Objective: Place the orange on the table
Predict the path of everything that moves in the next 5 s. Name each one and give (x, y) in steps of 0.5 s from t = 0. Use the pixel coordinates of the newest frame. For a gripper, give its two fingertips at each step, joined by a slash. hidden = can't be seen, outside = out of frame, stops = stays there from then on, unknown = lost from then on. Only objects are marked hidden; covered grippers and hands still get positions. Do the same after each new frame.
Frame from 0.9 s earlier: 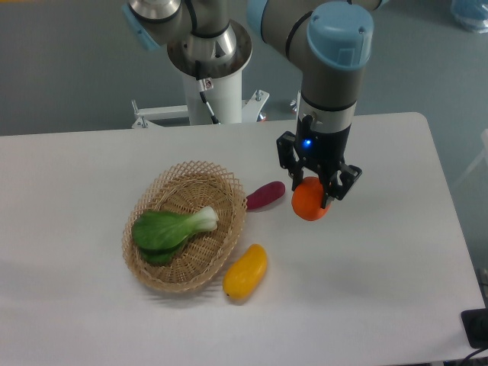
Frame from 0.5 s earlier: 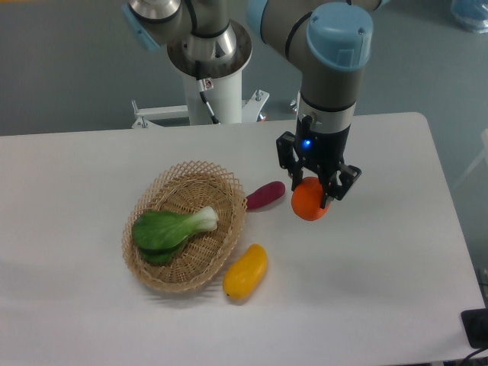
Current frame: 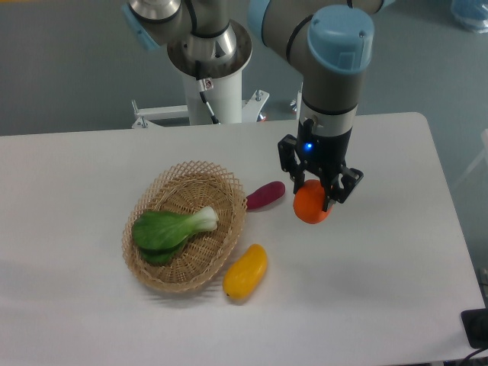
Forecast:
orange: (312, 202) (321, 216) (325, 229) (328, 243) (329, 250) stops
gripper: (323, 207)/(299, 192) (331, 221)/(306, 207) (358, 233)/(333, 222) (343, 249)/(321, 237) (345, 251)/(324, 239) (339, 255)/(317, 242) (340, 256)/(315, 241) (342, 257)/(309, 236) (340, 254)/(305, 233) (348, 260)/(310, 239) (356, 260)/(316, 238)

